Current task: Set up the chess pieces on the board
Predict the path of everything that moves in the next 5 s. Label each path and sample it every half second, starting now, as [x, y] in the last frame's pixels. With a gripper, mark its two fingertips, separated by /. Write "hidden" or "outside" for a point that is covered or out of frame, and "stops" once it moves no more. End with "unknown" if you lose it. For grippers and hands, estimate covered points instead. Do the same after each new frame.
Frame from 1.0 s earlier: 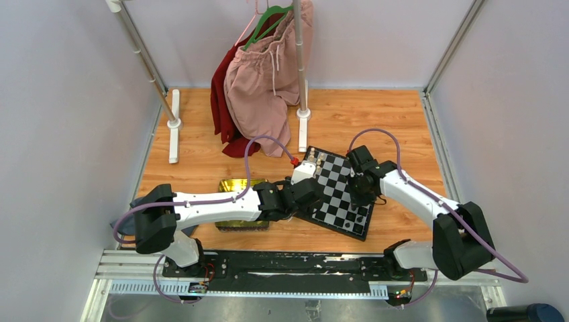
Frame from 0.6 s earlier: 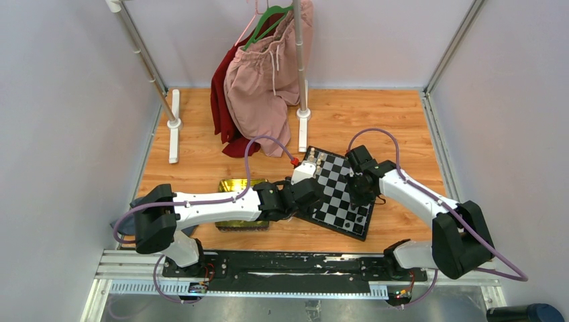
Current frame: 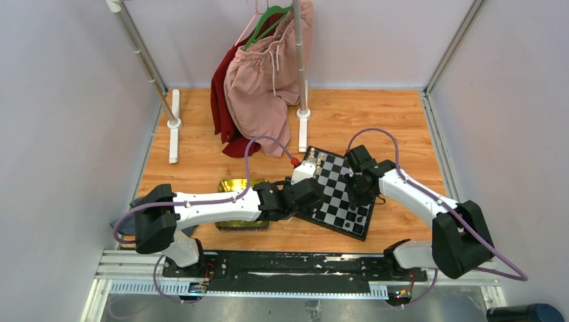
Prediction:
left gripper: [300, 197]/[309, 202] [300, 197]/[309, 202] [300, 197]/[309, 202] [300, 197]/[309, 202] [300, 198]/[308, 202] [299, 198]/[308, 203] [299, 198]/[308, 203] [300, 195]/[309, 200] [299, 191]/[310, 196] [250, 171]/[281, 175] [213, 157]/[258, 159]
right gripper: [354, 201]/[361, 199] [357, 195]/[364, 193] [359, 193]/[366, 191] [361, 193]/[368, 192] [363, 194]/[370, 192] [363, 195]/[370, 193] [363, 194]/[370, 193] [366, 187]/[374, 186] [368, 180]/[379, 178] [379, 160]/[406, 161] [387, 146]/[427, 149]

